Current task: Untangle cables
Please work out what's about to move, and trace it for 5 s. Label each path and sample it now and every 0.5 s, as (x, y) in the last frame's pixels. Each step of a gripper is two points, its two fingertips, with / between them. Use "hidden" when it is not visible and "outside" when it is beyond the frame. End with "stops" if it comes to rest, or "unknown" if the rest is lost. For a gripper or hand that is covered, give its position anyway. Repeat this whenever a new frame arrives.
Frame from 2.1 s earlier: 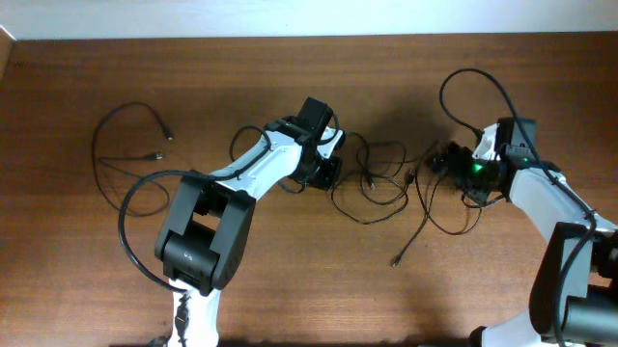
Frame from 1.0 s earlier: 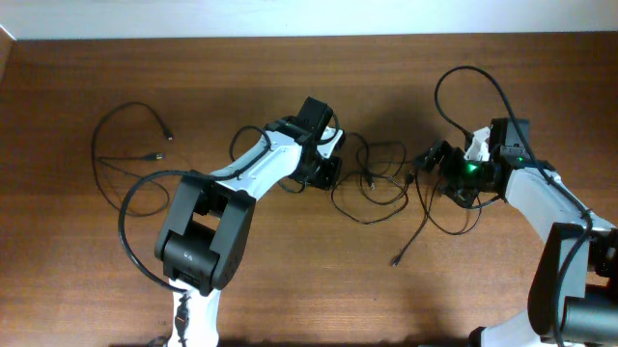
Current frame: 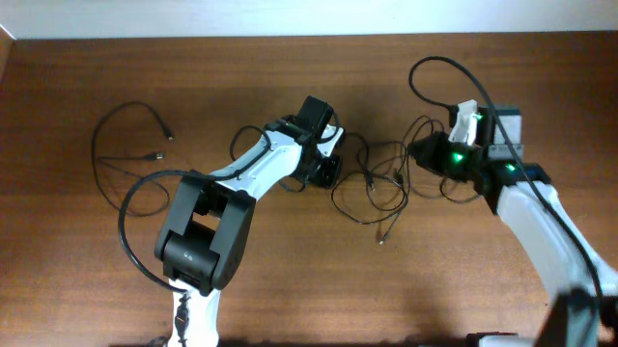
long black cable: (401, 173) (388, 193) (351, 241) (348, 239) (348, 239) (345, 239) (337, 238) (306, 233) (287, 229) stops
robot's left gripper: (328, 179)/(335, 181) (320, 179)/(332, 181) (285, 171)/(305, 171) (266, 174)/(296, 172) (281, 198)/(320, 200) (319, 215)/(351, 220) (335, 219)/(335, 219) (272, 195)/(274, 195) (253, 190)/(287, 192) (258, 201)/(284, 203) (259, 216)/(268, 217)
robot's right gripper: (410, 149)/(410, 149) (401, 181)/(401, 181) (335, 217)/(336, 217) (352, 179)/(372, 186) (388, 172)/(420, 187) stops

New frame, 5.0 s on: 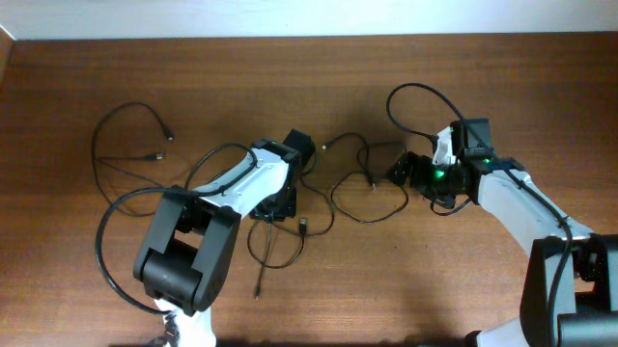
long black cable: (288, 227) (287, 227) (315, 227) (159, 164) (159, 162) (155, 160) (135, 154) (140, 155) stops
short black cable: (367, 178) (367, 178) (367, 178) (367, 178) (367, 178) (367, 178) (367, 178) (367, 178) (367, 179) (364, 182) (351, 192)
robot's left gripper: (259, 216)/(268, 217) (264, 216)/(264, 216) (300, 221)/(300, 221) (143, 126)/(143, 126) (138, 143)/(138, 143) (135, 122)/(173, 93) (239, 169)/(251, 164) (287, 167)/(294, 168) stops
robot's right gripper: (389, 174)/(421, 191) (389, 174)/(421, 191) (389, 174)/(421, 191) (389, 174)/(421, 190) (388, 173)/(421, 190) (388, 173)/(421, 189) (388, 173)/(421, 189) (389, 173)/(420, 187) (390, 178)/(393, 178) (391, 176)/(397, 178) (370, 200)/(376, 202)

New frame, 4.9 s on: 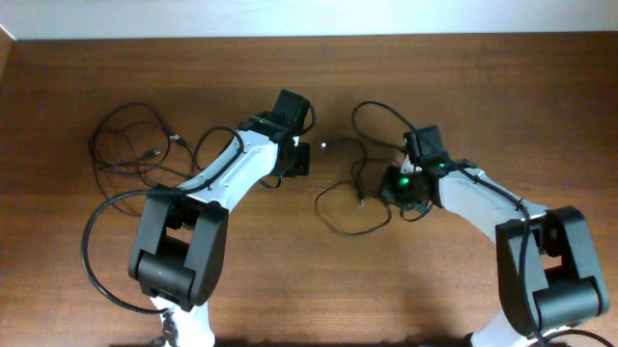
short black cable: (354, 190) (338, 200) (331, 204) (331, 204) (331, 204) (331, 204) (330, 204) (265, 157) (143, 156) (131, 166) (135, 168)
robot's left gripper: (291, 166)/(291, 166) (291, 166)/(291, 166) (287, 166)/(305, 167) (329, 181)/(345, 185) (326, 185)/(342, 189) (322, 190)/(341, 194) (322, 210)/(339, 203) (312, 163)/(312, 163) (123, 127)/(123, 127) (125, 162)/(129, 157) (140, 149)/(177, 124)
robot's right gripper: (382, 193)/(387, 195) (348, 200)/(368, 206) (400, 172)/(437, 192) (459, 182)/(492, 210) stops

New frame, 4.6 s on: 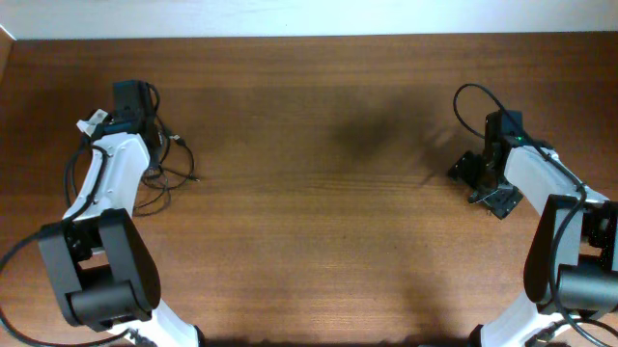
robot's left gripper: (124, 164)/(130, 156) (171, 135)/(209, 120) (195, 127)/(230, 120) stops
robot's right gripper: (459, 181)/(492, 208) (459, 181)/(492, 208) (459, 181)/(492, 208) (459, 181)/(492, 208) (459, 181)/(492, 208) (459, 181)/(492, 208) (459, 181)/(492, 208) (409, 174)/(449, 193) (432, 135)/(476, 156) (455, 151)/(500, 171) (453, 208)/(493, 225)

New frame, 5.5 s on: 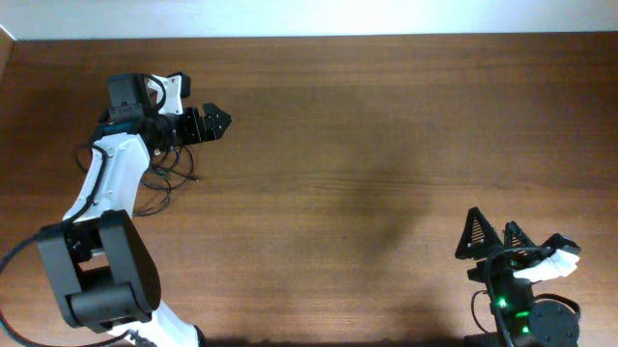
robot's left gripper: (195, 126)/(229, 120) (195, 126)/(229, 120) (195, 126)/(229, 120) (195, 126)/(229, 120) (195, 126)/(229, 120) (195, 126)/(229, 120) (195, 126)/(229, 120) (195, 126)/(229, 120) (195, 126)/(229, 120) (195, 125)/(229, 119) (184, 112)/(228, 111)
robot's right gripper: (474, 209)/(509, 223) (481, 195)/(516, 204) (436, 214)/(488, 204) (448, 209)/(501, 207) stops

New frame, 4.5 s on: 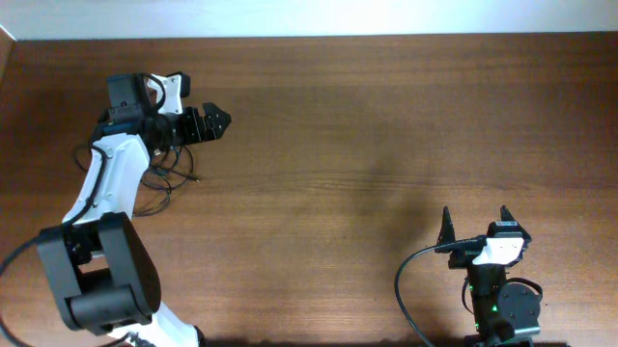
robot's left gripper: (195, 125)/(229, 119) (184, 112)/(228, 111) (209, 204)/(249, 209) (204, 232)/(246, 235) (194, 219)/(240, 226) (166, 211)/(219, 213) stops

